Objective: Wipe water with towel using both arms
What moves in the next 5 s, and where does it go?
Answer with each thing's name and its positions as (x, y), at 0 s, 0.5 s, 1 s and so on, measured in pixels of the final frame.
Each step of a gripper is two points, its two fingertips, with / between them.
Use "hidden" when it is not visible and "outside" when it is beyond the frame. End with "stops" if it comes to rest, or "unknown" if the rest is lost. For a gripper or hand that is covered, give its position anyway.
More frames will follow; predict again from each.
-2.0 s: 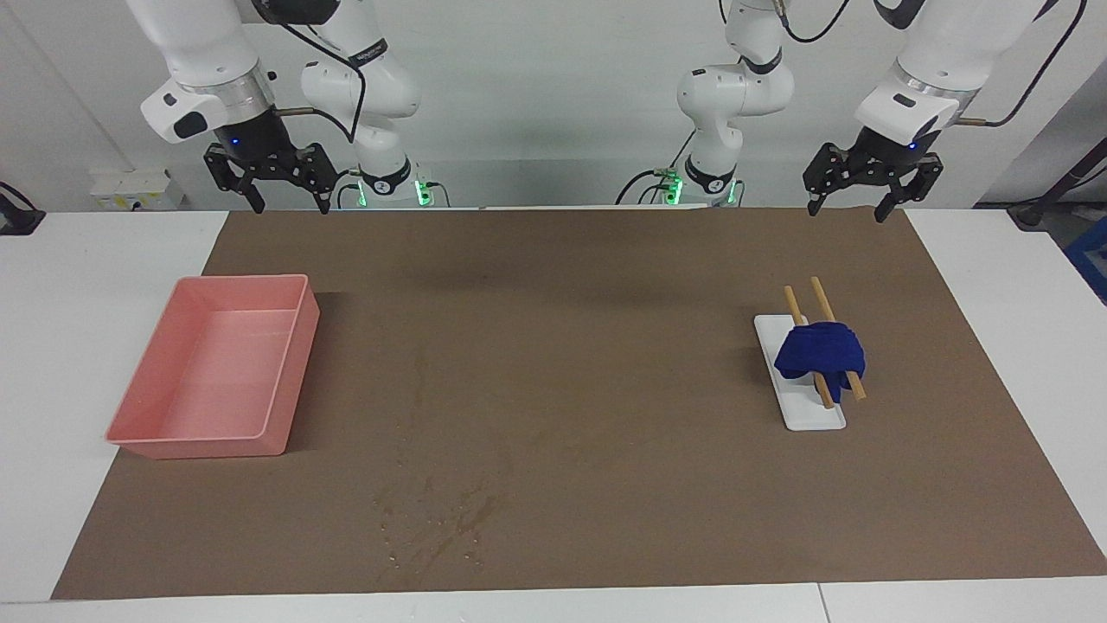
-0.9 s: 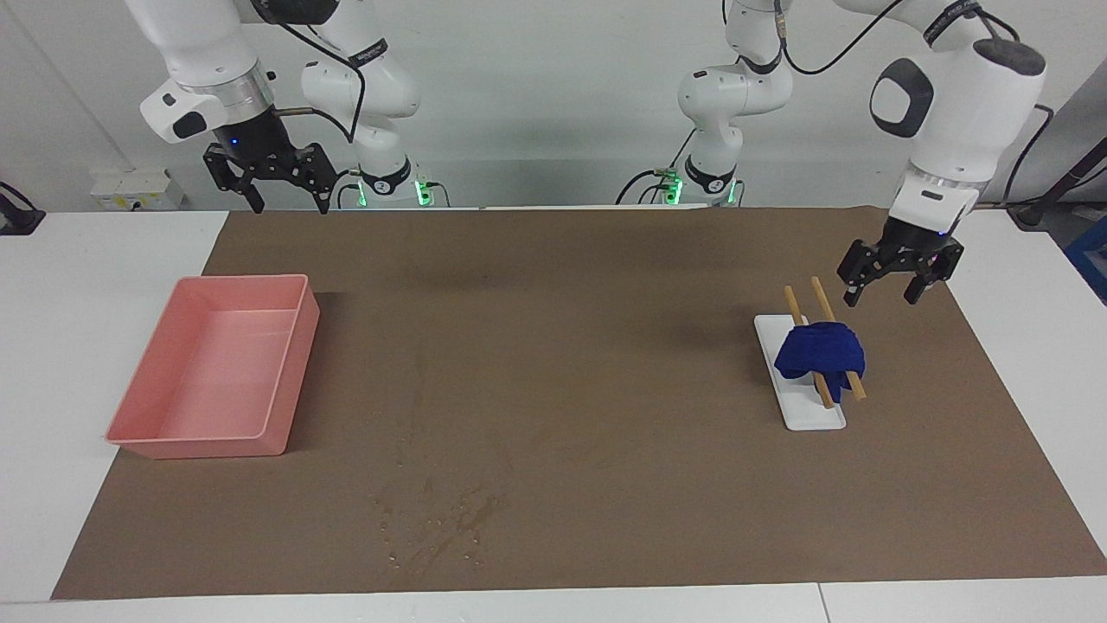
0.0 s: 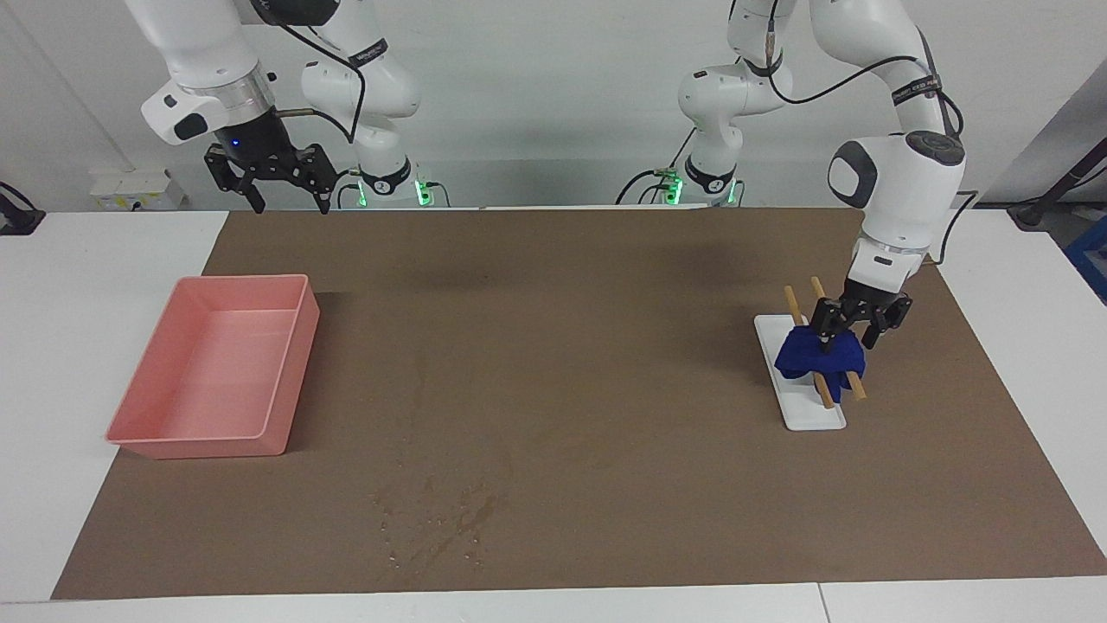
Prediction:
blue towel: (820, 356) (820, 356) (820, 356) (826, 349) (784, 331) (647, 304) (543, 277) (491, 263) stops
robot's left gripper: (828, 350)/(869, 345) (839, 357)/(858, 354) (843, 355)/(860, 352) (849, 343)/(857, 341) (780, 323)/(784, 319) (629, 297)/(630, 292) (536, 264)/(537, 258) (493, 244)/(493, 240) stops
robot's right gripper: (263, 209)/(324, 210) (263, 209)/(324, 210) (264, 209)/(324, 210) (265, 209)/(325, 209) (284, 205)/(339, 207) (361, 201)/(397, 205) (455, 233)/(470, 246) (466, 259)/(468, 279) (485, 254)/(492, 276) (484, 262)/(494, 276) (488, 271)/(491, 274)

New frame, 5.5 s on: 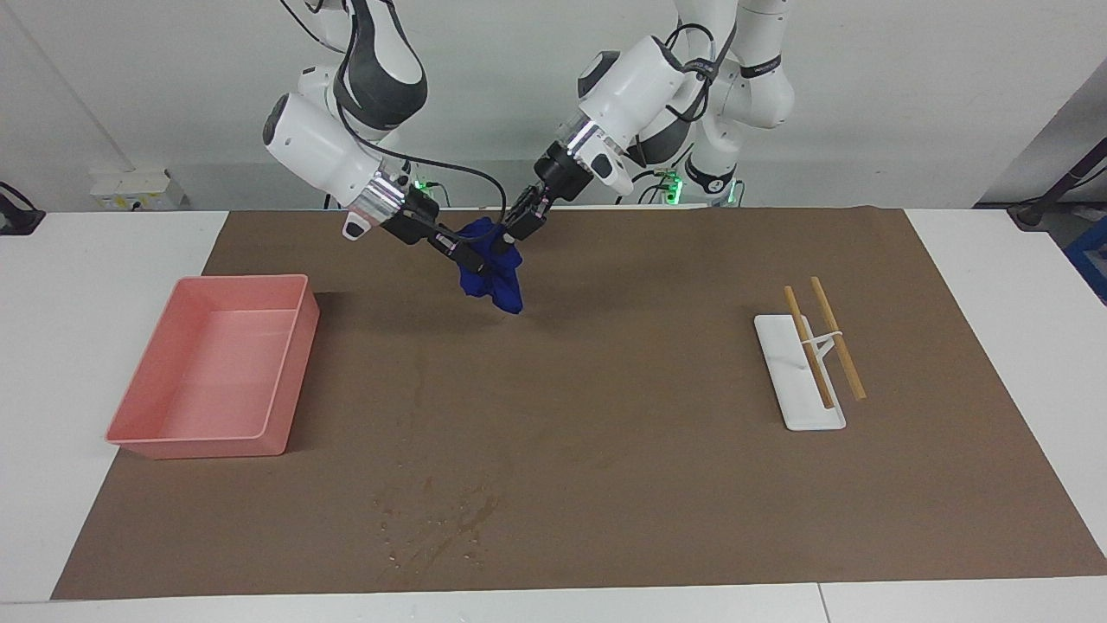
blue towel: (490, 267) (474, 287) (454, 326) (449, 338) (444, 363) (428, 399) (422, 414) (430, 412) (443, 397) (444, 361) (441, 338)
robot's left gripper: (500, 255)/(499, 244) (573, 286)/(579, 272) (680, 311)/(716, 298) (792, 292)/(848, 293) (817, 242)/(877, 243) (805, 233)/(865, 236) stops
robot's right gripper: (488, 270)/(491, 272) (456, 284)/(461, 285) (407, 349)/(414, 349) (410, 378)/(416, 377) (411, 416)/(418, 414) (385, 462)/(392, 460) (371, 482)/(378, 480) (416, 477)/(423, 476) (433, 441)/(439, 440) (425, 382)/(431, 381) (417, 348)/(423, 347)

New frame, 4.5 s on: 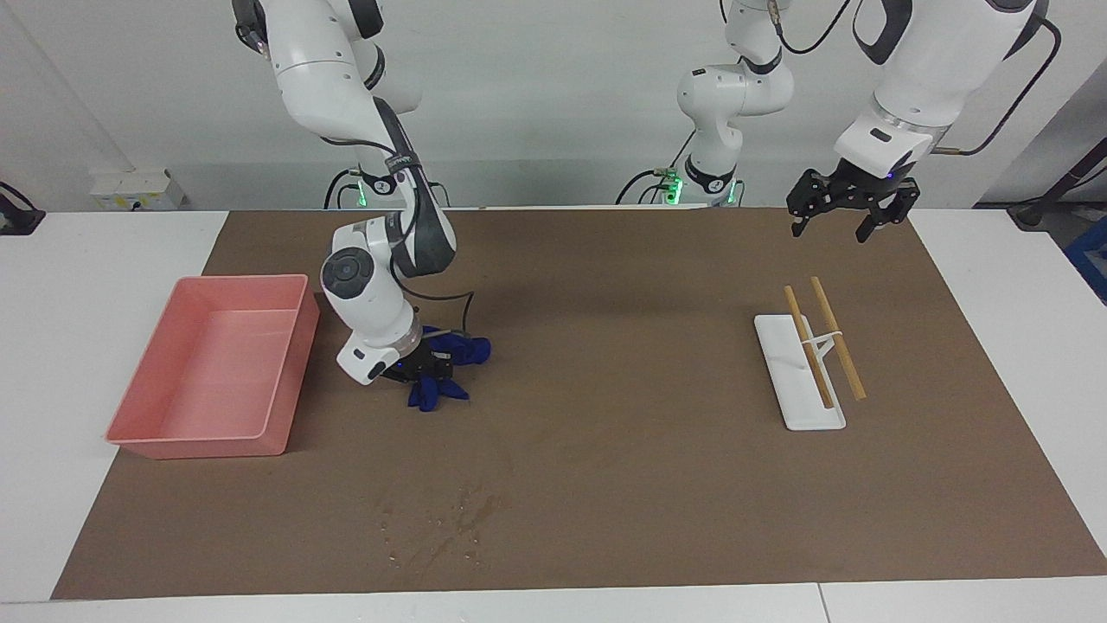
blue towel: (445, 363) (440, 339) (454, 328) (471, 322) (457, 318) (355, 301) (209, 231) (201, 268) (205, 306) (234, 342) (238, 353)
robot's right gripper: (426, 386)/(433, 385) (418, 349)/(424, 349) (419, 333)/(425, 332) (472, 328)/(477, 328) (415, 333)/(422, 332) (289, 255)/(297, 254) (124, 187)/(134, 185) (98, 228)/(109, 226) (150, 268)/(160, 266) (126, 269)/(178, 257) (201, 207)/(272, 197)

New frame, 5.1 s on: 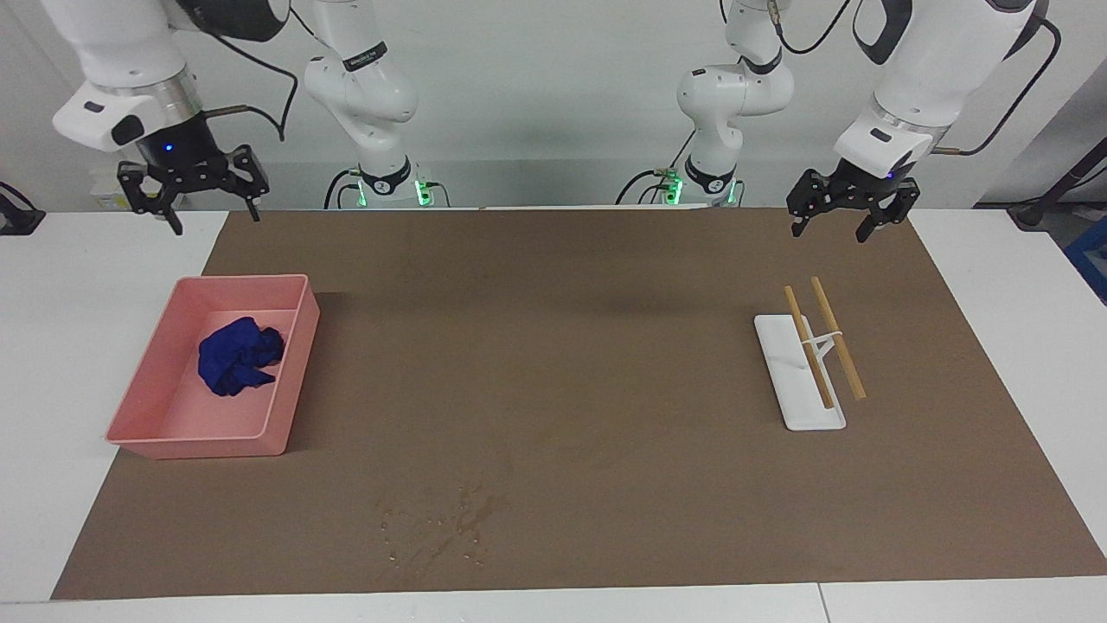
robot's right gripper: (208, 197)/(278, 188) (232, 195)/(300, 186) (248, 210)/(315, 202) (245, 227)/(315, 222) (241, 223)/(309, 218) (235, 219)/(303, 215) (228, 218)/(296, 215) (234, 219)/(302, 214) (237, 217)/(304, 213) (237, 217)/(304, 212) (247, 224)/(313, 218)

